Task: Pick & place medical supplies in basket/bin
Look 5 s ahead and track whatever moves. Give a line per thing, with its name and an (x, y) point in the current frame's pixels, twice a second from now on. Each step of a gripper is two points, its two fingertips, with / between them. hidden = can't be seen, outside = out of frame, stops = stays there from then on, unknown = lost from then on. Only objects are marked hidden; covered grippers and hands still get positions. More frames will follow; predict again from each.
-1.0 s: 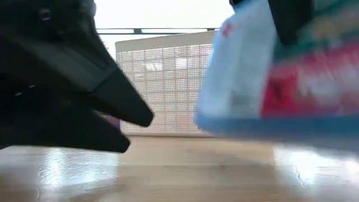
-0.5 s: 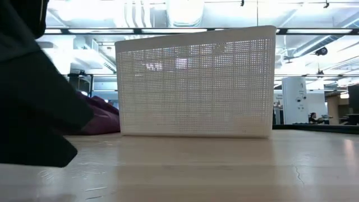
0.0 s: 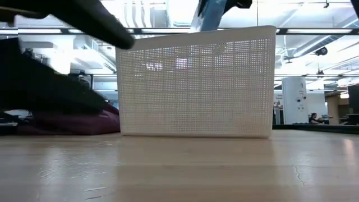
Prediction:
blue, white and red medical supply packet: (208, 17) (221, 65) (234, 112) stops
robot's left gripper: (119, 79)/(142, 23) (162, 47)/(181, 13) outside outside outside (81, 4)/outside (82, 14)/(74, 2) (88, 23)/(81, 12) (89, 26)/(81, 17) (90, 27)/(81, 19) (91, 34)/(83, 25)
robot's right gripper: (201, 18)/(214, 24) (207, 20)/(222, 26) outside outside outside outside outside/(286, 22) (306, 27)/(289, 46) (314, 21)/(292, 36) (316, 13)/(294, 27) (312, 19)/(291, 33)

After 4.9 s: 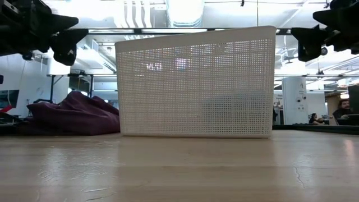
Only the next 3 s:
robot's left gripper: (91, 33)/(83, 24) (93, 39)/(85, 31) (94, 47)/(87, 39) (96, 55)/(88, 48) (96, 62)/(89, 55) stops

